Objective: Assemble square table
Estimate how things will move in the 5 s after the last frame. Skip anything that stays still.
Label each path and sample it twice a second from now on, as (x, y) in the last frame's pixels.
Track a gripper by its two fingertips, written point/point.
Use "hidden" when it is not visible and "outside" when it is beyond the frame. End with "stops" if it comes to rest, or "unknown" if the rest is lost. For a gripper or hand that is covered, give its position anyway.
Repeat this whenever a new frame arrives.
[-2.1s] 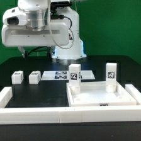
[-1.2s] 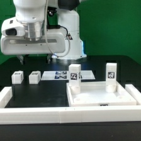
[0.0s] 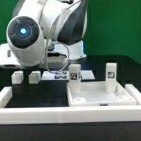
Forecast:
white table leg: (35, 77) (35, 77) (35, 77) (35, 77) (35, 77) (35, 77) (35, 77) (35, 77) (35, 77) (35, 74) (36, 66)
gripper: (25, 67)/(43, 66) (23, 71)/(42, 71) (23, 73)/(41, 73) (25, 73)/(43, 73) (26, 74)/(44, 74) (26, 73)/(44, 73) (25, 75)/(43, 75) (25, 76)/(42, 76) (30, 76)/(38, 76) (30, 69)/(38, 69) (32, 51)/(40, 50)

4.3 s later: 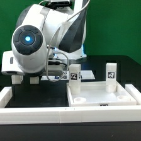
white table leg: (35, 77) (36, 69) (36, 61) (36, 54) (38, 57) (39, 58) (40, 56) (58, 56) (67, 57) (83, 61) (102, 67)
gripper: (30, 76)/(38, 76) (33, 51)/(41, 51) (31, 53)/(40, 53) (30, 51)/(40, 50) (31, 56)/(40, 56) (34, 52)/(44, 53) (33, 52)/(43, 52) (54, 49)/(65, 49) (57, 51)/(69, 51) (79, 55)/(91, 54) (89, 60)/(101, 59)

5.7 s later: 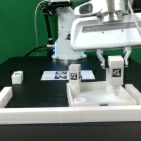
white table leg: (116, 73) (120, 78) (122, 81) (123, 83) (126, 86) (128, 86) stops
white square tabletop: (100, 95) (100, 95) (99, 95) (98, 95) (102, 95) (104, 95) stops
gripper: (107, 67)/(119, 66) (115, 73)/(127, 73) (116, 74)/(128, 73) (116, 78)/(128, 77) (119, 80)/(131, 80) (120, 82)/(135, 81) (115, 82)/(140, 81) (111, 68)/(138, 66) (108, 71)/(134, 69) (104, 69)/(131, 68) (115, 71)/outside

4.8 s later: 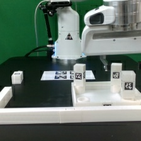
gripper: (111, 70)/(138, 69) (117, 77)/outside (121, 77)/(137, 77) (123, 77)/(135, 77) (125, 77)/(136, 78) (127, 76)/(136, 79) (118, 76)/outside (114, 78)/outside (116, 79)/outside (116, 80)/(138, 77) (121, 79)/(132, 78)

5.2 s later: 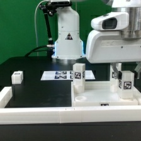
white table leg: (126, 86) (126, 86) (129, 86) stops
gripper: (121, 79)/(133, 78) (121, 78)/(133, 79) (124, 78)/(134, 80) (121, 76)/(137, 81) (120, 78)/outside (117, 79)/outside (121, 81)/outside (121, 81)/outside (125, 81)/(136, 80) (123, 81)/(136, 81) (122, 80)/(133, 82)

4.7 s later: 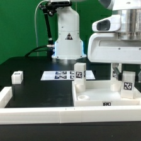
gripper: (123, 80)/(135, 81) (122, 80)/(132, 82) (122, 79)/(129, 82) (119, 78)/(134, 85) (119, 80)/outside (117, 81)/outside (117, 81)/outside (117, 82)/outside (123, 81)/(135, 81) (123, 81)/(135, 82) (123, 81)/(134, 82)

